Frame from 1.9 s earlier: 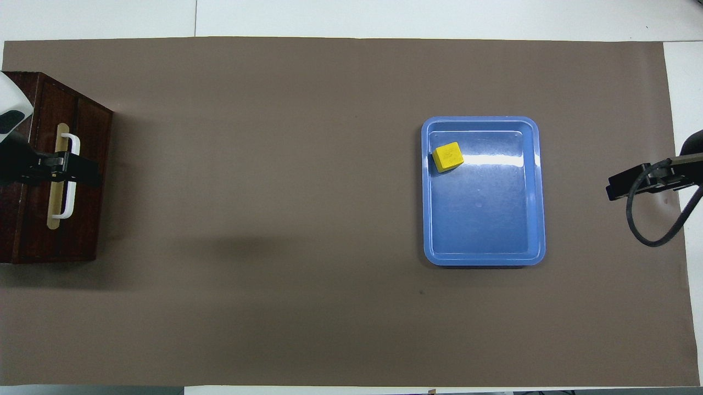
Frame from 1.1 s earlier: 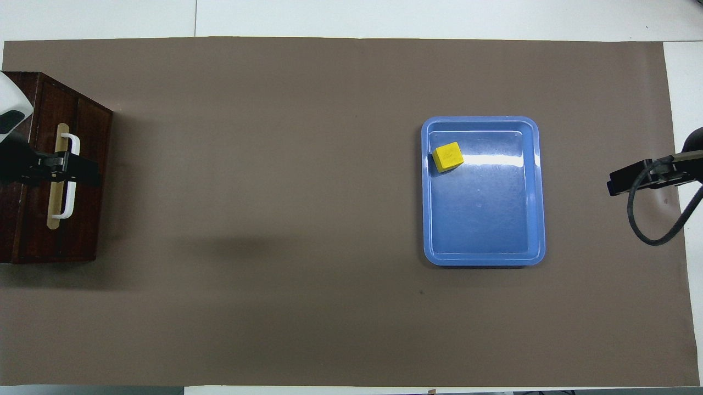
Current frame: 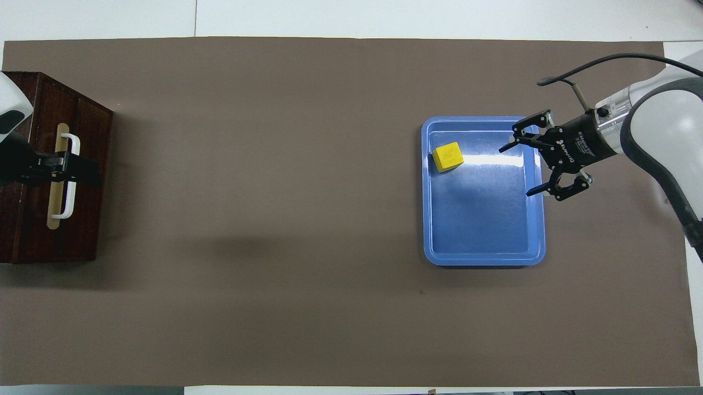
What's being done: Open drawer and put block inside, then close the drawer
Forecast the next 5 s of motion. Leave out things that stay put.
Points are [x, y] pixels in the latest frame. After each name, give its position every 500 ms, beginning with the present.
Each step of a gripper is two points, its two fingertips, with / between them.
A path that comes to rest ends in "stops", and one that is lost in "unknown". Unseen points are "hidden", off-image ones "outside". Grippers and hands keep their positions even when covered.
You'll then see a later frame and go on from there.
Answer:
yellow block: [447, 157] [447, 157] [447, 157] [447, 157] [447, 157] [447, 157] [447, 157] [448, 152] [452, 132] [437, 126] [425, 131]
wooden drawer with white handle: [48, 171] [48, 171] [48, 171] [48, 171] [48, 171] [48, 171] [54, 171] [66, 171] [72, 172] stops
robot's left gripper: [93, 178]/[35, 178] [104, 176]/[45, 173] [115, 174]/[56, 166] [110, 167]/[56, 157] [116, 169]/[65, 159] [116, 172]/[66, 162] [125, 173]/[76, 162] [155, 175]/[107, 162] [170, 177]/[124, 164] stops
robot's right gripper: [525, 190]/[500, 151] [487, 182]/[470, 145] [476, 167]/[461, 131] [459, 165]/[445, 130] [460, 166]/[445, 131] [460, 170]/[444, 135] [457, 169]/[443, 139] [453, 162]/[444, 142] [459, 143]/[451, 118] [440, 141]/[432, 112] [431, 144]/[423, 115]

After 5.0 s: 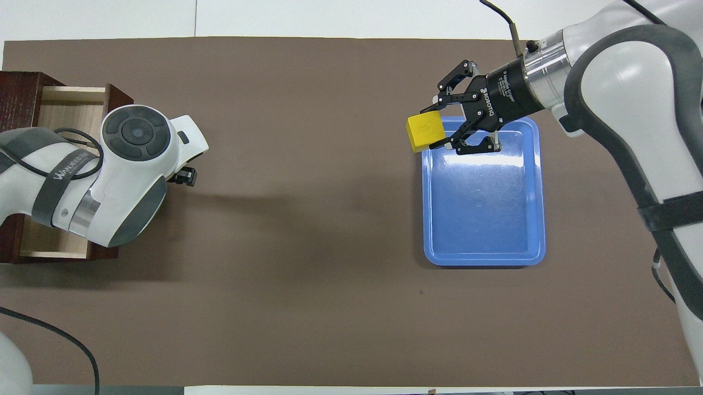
yellow block: [425, 131] [422, 131] [374, 135] [326, 145] [315, 145] [301, 143] [291, 142] stops
robot's left gripper: [175, 177]/[127, 165] [171, 158]/[116, 151] [232, 156]/[177, 172] [250, 128]/[231, 179] [252, 121]/[255, 174] [268, 125]/[271, 178] [277, 125]/[279, 179] [282, 128]/[284, 172] [282, 130]/[283, 164] stops
robot's right gripper: [431, 144]/[423, 115] [431, 144]/[423, 115] [380, 150]/[374, 120] [334, 161]/[329, 130] [322, 160]/[319, 130] [291, 157]/[292, 126] stops

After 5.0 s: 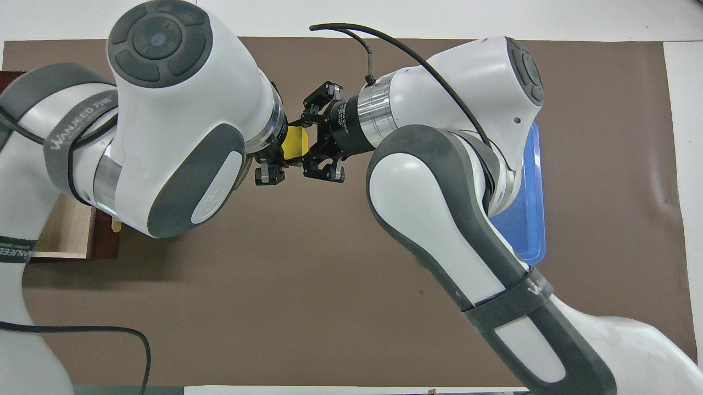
yellow block: [292, 144] [291, 146] [264, 141] [160, 130] [68, 138] [69, 161] [77, 166] [79, 166] [82, 170] stops
robot's left gripper: [280, 130]/[280, 161] [281, 131]/[282, 162] [265, 132]/[265, 163] [146, 104]/[139, 133] [43, 119]/[36, 148] [65, 148]/[59, 175] [70, 148]/[68, 175] [75, 154]/[74, 180] [81, 158]/[80, 184] [78, 151]/[76, 190] [65, 118]/[62, 169]
robot's right gripper: [292, 160]/[292, 129] [301, 161]/[304, 107] [432, 126]/[430, 74] [522, 156]/[485, 118] [608, 150]/[553, 146] [690, 190]/[625, 199] [677, 205]/[615, 209] [669, 194]/[609, 197] [681, 189]/[619, 192] stops

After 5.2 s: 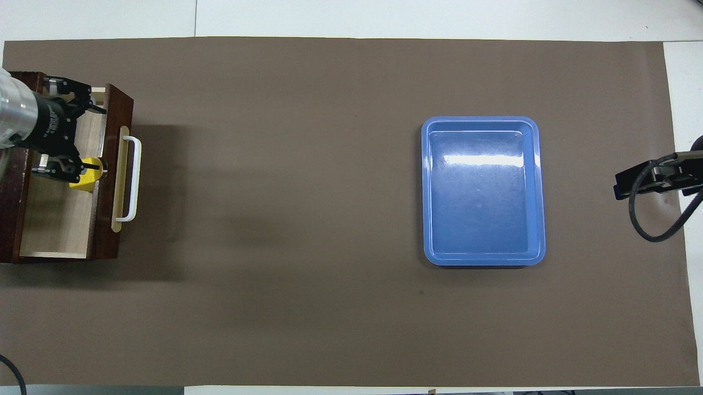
yellow block: [85, 174] [85, 174] [71, 173] [51, 171] hidden hidden hidden hidden hidden hidden hidden
wooden drawer with white handle: [78, 172] [78, 172] [71, 172] [60, 171] [52, 171] stops
robot's left gripper: [95, 111]/[88, 163] [132, 133]/[125, 178] [111, 133]/[106, 179] [74, 131]/[70, 177] [47, 133]/[44, 179] [41, 134]/[37, 181] [43, 123]/[32, 172] [80, 140]/[38, 176] [90, 152]/[37, 171] [107, 161]/[53, 173] [91, 158]/[35, 166]

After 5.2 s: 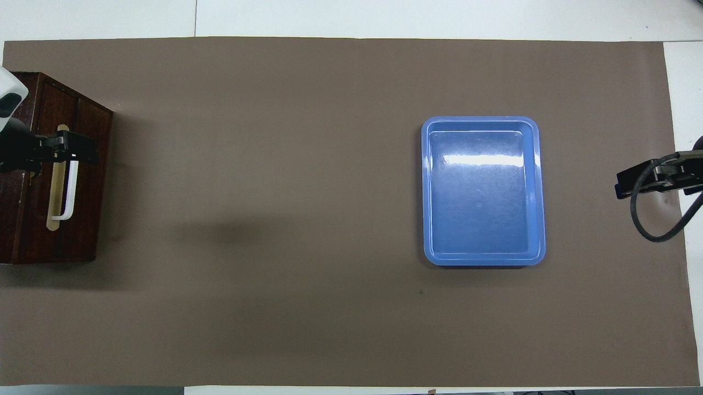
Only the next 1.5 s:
robot's left gripper: [91, 155]/[34, 163] [81, 164]/[23, 171] [79, 170]/[21, 176] [94, 175]/[38, 181]

